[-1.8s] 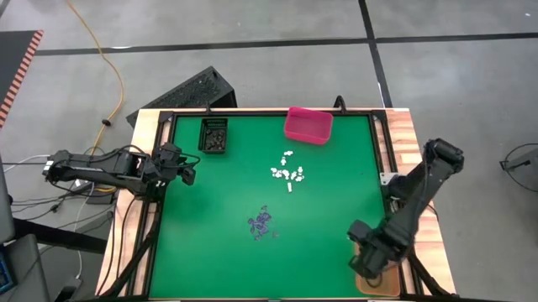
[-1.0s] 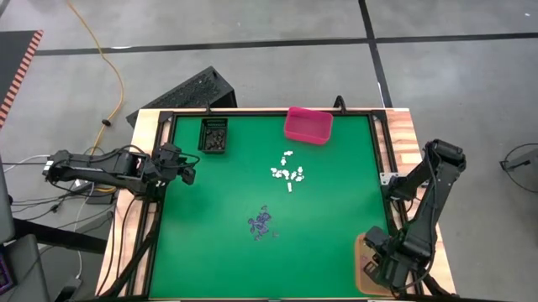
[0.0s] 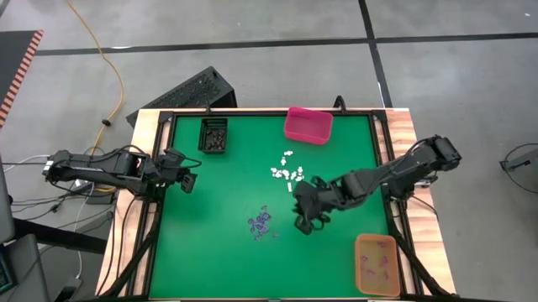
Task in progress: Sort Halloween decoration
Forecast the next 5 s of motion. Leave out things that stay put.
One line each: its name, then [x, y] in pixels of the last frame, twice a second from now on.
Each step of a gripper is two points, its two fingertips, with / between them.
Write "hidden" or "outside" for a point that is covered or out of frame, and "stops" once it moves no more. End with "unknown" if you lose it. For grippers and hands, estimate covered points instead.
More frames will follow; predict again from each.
robot's right gripper: [293, 211]/[295, 206] [265, 211]/[266, 205] [263, 212]/[264, 203] [262, 210]/[263, 201] [263, 210]/[264, 202] [263, 209]/[264, 201] [263, 209]/[264, 201] [261, 210]/[261, 201] [263, 211]/[262, 203] stops

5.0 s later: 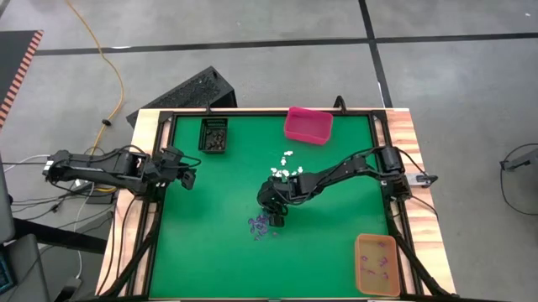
robot's right gripper: [263, 210]/[263, 205] [263, 206]/[263, 206] [260, 204]/[260, 204] [270, 209]/[270, 209] [311, 233]/[311, 233] [361, 241]/[361, 241] [392, 261]/[392, 261] [384, 265]/[384, 264] [377, 257]/[379, 256] [374, 259]/[379, 254] [339, 243]/[343, 237]

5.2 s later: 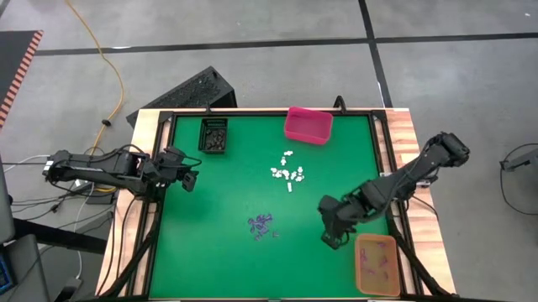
robot's right gripper: [326, 233]/[330, 227] [300, 213]/[303, 208] [288, 211]/[290, 206] [287, 212]/[289, 206] [276, 214]/[278, 207] [271, 219]/[273, 213] [269, 218]/[271, 212] stops

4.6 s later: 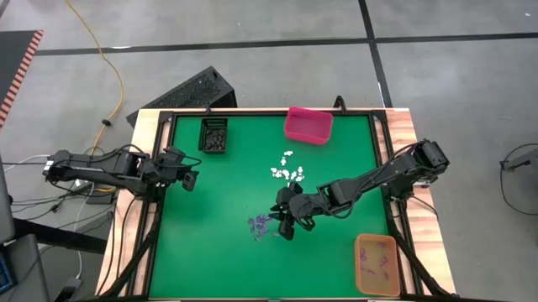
robot's left gripper: [192, 168]/[198, 173] [192, 168]/[198, 173] [192, 168]/[198, 173] [192, 168]/[198, 173] [192, 168]/[198, 173] [190, 158]/[197, 162] [191, 153]/[198, 157] [206, 157]/[210, 165] [190, 148]/[191, 155] stops
robot's right gripper: [269, 216]/[271, 210] [269, 215]/[271, 209] [269, 215]/[271, 209] [269, 215]/[271, 209] [275, 222]/[276, 214] [276, 241]/[276, 229] [277, 235]/[277, 224] [275, 242]/[274, 232] [276, 237]/[276, 235] [279, 234]/[279, 234] [269, 238]/[267, 229]

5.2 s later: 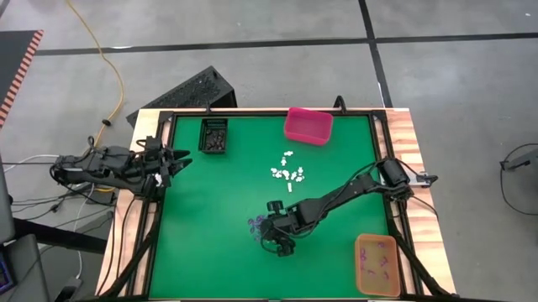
robot's right gripper: [269, 236]/[268, 227] [270, 242]/[269, 234] [272, 239]/[272, 237] [281, 236]/[281, 236] [348, 247]/[348, 247] [382, 269]/[383, 268] [366, 260]/[370, 253] [295, 222]/[298, 214] [268, 224]/[269, 217] [268, 225]/[269, 218] [269, 219]/[269, 219]

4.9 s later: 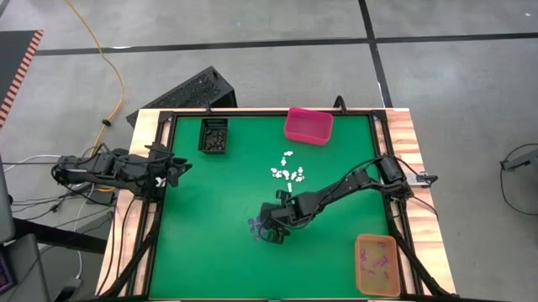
robot's right gripper: [269, 220]/[269, 218] [269, 220]/[269, 220] [274, 228]/[274, 225] [265, 216]/[266, 208] [264, 215]/[265, 207] [264, 215]/[264, 208] [265, 218]/[265, 211] [266, 220]/[267, 213] [268, 217]/[268, 217] [272, 222]/[272, 222] [276, 229]/[277, 218]

